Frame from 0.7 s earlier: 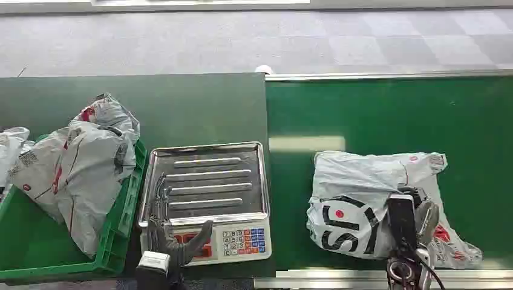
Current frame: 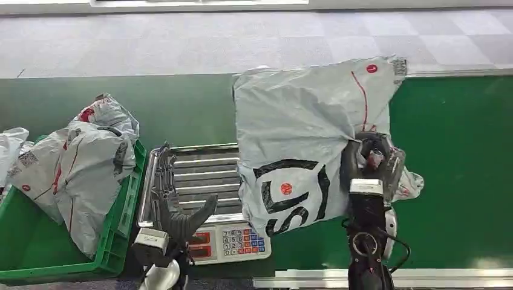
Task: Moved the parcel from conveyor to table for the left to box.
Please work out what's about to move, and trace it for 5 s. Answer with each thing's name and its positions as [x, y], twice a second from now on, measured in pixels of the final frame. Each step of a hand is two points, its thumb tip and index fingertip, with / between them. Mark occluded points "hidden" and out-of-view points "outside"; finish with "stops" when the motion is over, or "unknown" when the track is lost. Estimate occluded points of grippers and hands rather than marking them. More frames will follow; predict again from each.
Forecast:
grey plastic parcel with black and red print: [317, 144] [274, 161] [232, 178] [206, 189] [206, 190] [207, 190] stops
left robot hand: [214, 196]/[167, 143] [185, 185]/[123, 137] [155, 173]/[79, 130] [156, 175]/[82, 132] [201, 196]/[155, 147] [247, 216]/[228, 161] [252, 218]/[256, 204] [213, 197]/[221, 195] [221, 204]/[214, 174] [237, 217]/[227, 168] [243, 224]/[246, 194]
right robot hand: [354, 143]/[365, 136] [300, 153]/[310, 129] [246, 164]/[256, 121] [226, 168]/[246, 116] [259, 163]/[301, 115] [291, 157]/[357, 113] [304, 160]/[376, 120] [309, 161]/[381, 122] [308, 161]/[380, 123] [306, 163]/[376, 122] [308, 164]/[375, 121]

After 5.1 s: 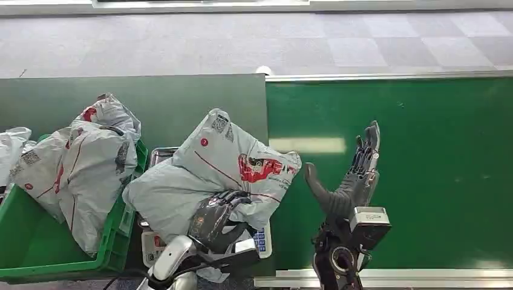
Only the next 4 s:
grey plastic parcel with black and red print: [212, 191] [215, 199] [220, 199] [189, 175] [148, 167] [106, 159] [64, 151] [62, 162] [52, 173]
left robot hand: [244, 225]/[249, 199] [244, 224]/[236, 204] [240, 225]/[224, 203] [204, 200]/[188, 181] [167, 183]/[147, 167] [130, 166]/[107, 153] [93, 149]/[67, 139] [89, 152]/[28, 146] [77, 157]/[1, 177]
right robot hand: [309, 163]/[375, 121] [313, 163]/[380, 124] [315, 163]/[380, 125] [311, 163]/[374, 126] [306, 166]/[367, 129] [301, 169]/[359, 132] [297, 172]/[351, 135] [296, 173]/[350, 136] [294, 173]/[347, 137]

